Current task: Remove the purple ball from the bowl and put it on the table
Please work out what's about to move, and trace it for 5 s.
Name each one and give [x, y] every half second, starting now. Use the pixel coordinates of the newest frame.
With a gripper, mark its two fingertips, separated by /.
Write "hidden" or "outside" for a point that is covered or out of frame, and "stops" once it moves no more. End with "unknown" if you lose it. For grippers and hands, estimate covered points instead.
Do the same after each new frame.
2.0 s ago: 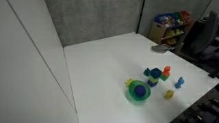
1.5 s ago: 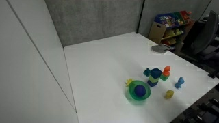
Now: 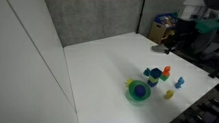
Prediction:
purple spiky ball: [140, 91] [140, 91] [140, 91] [140, 91] [140, 91] [140, 91] [140, 91] [140, 91] [140, 89] [141, 83] [143, 72]
gripper: [178, 50]/[168, 54] [168, 62]/[159, 67] [167, 67]/[158, 72] [162, 70]/[153, 76] [153, 79]/[145, 86] [149, 85]/[142, 92] [145, 87]/[139, 94] [144, 86]/[137, 93] [142, 86]/[137, 92] [145, 81]/[140, 86] [146, 70]/[141, 73]

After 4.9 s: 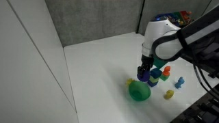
purple spiky ball: [144, 76] [140, 65] [136, 65] [136, 70] [136, 74] [140, 72] stops
gripper: [147, 73]/[142, 77] [143, 63]/[138, 66] [140, 63]/[134, 66] [138, 67]/[133, 70] [140, 66]/[132, 70] [144, 60]/[136, 63] [148, 52]/[139, 55] [156, 45]/[146, 47] [169, 40]/[158, 42] [188, 44]/[177, 47] [207, 42]/[194, 44]

